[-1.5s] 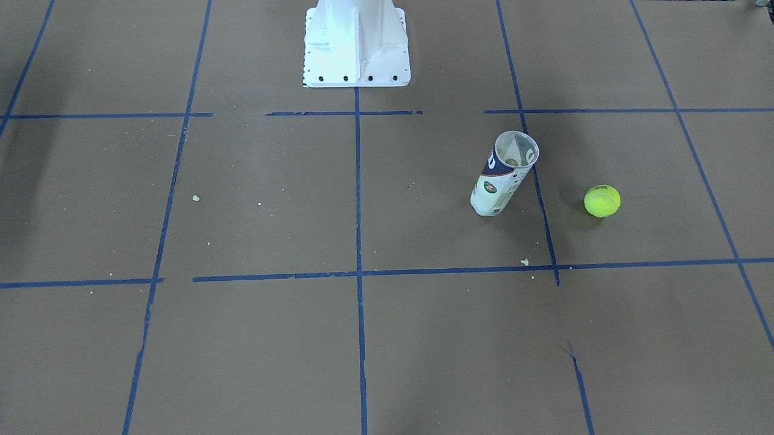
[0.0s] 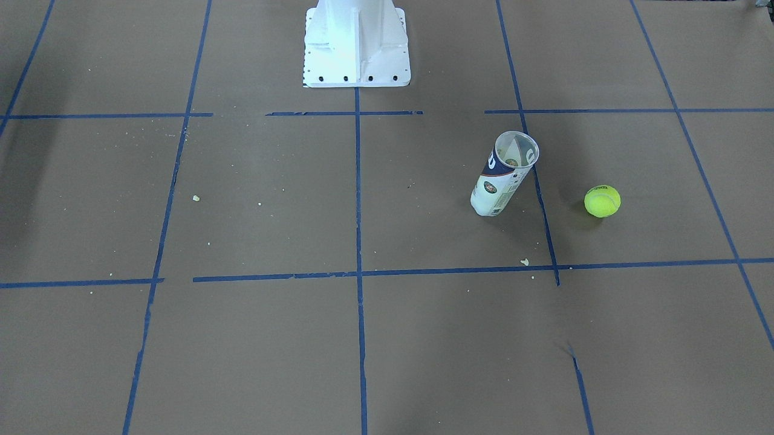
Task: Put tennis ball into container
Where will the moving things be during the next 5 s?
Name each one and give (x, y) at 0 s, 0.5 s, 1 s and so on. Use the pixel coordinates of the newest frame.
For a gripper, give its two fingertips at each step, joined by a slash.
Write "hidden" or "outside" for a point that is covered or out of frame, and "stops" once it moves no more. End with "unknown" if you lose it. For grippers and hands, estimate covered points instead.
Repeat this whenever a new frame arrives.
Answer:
yellow tennis ball: (602, 201) (602, 201) (602, 201) (602, 201) (602, 201) (602, 201) (602, 201) (602, 201) (602, 201) (598, 187) (589, 169)
robot's left gripper: outside (736, 181)/(691, 180) (665, 179)/(623, 182) (649, 196)/(608, 199) (634, 202)/(595, 205) (628, 204)/(590, 206) (625, 204)/(587, 205) (621, 204)/(583, 204) (612, 205)/(585, 206) (607, 197)/(580, 196) (613, 173)/(583, 173)

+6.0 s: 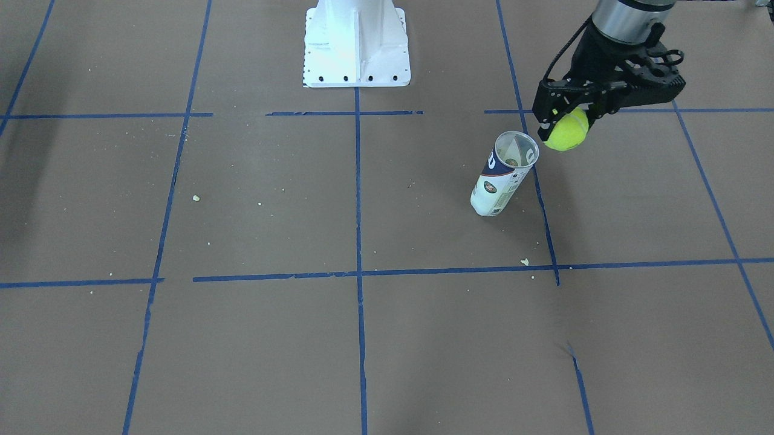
yellow tennis ball: (566, 129) (533, 131) (521, 133) (523, 135) (524, 137) (521, 145) (515, 157) stops
robot's left gripper: (574, 137)/(540, 142) (533, 138)/(499, 143) (533, 142)/(500, 148) (535, 144)/(502, 150) (536, 144)/(503, 151) (540, 141)/(499, 149) (546, 139)/(498, 146) (607, 157)/(553, 156) (756, 175)/(698, 170) outside outside

